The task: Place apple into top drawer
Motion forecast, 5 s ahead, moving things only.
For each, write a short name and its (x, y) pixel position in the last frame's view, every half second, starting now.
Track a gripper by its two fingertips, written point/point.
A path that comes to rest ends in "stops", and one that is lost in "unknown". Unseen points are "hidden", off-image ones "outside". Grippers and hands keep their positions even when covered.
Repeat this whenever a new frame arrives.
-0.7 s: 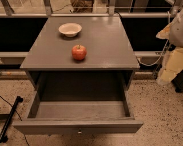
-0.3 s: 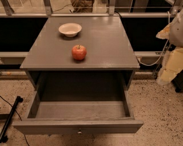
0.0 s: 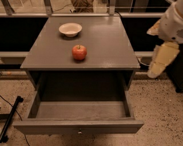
red apple: (79, 52) (79, 52) (79, 52) (79, 52) (79, 52) (79, 54) (77, 54) (88, 51) (96, 50) (103, 54) (109, 60)
robot gripper with yellow fingers: (151, 76)/(148, 33) (123, 61)/(119, 25) (102, 55)/(99, 25) (88, 56)/(85, 30) (82, 60)/(80, 38) (78, 61)/(77, 46) (76, 61)/(75, 48) (87, 58)/(86, 43) (94, 58)/(93, 42) (102, 63)/(101, 46) (107, 69)/(106, 52)

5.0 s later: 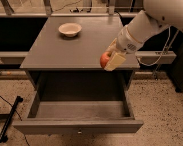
red apple: (109, 60) (110, 71) (111, 80) (111, 88) (105, 95) (99, 97) (94, 99) (91, 101) (88, 102) (87, 103) (87, 103)
robot gripper with yellow fingers: (107, 69)/(106, 52) (109, 79)/(108, 61) (109, 88)/(108, 70) (109, 97)/(109, 79) (104, 103)/(103, 86) (97, 106)/(97, 89) (92, 108)/(93, 91) (89, 109)/(89, 92) (90, 113)/(89, 89) (93, 114)/(91, 83) (99, 111)/(99, 79)

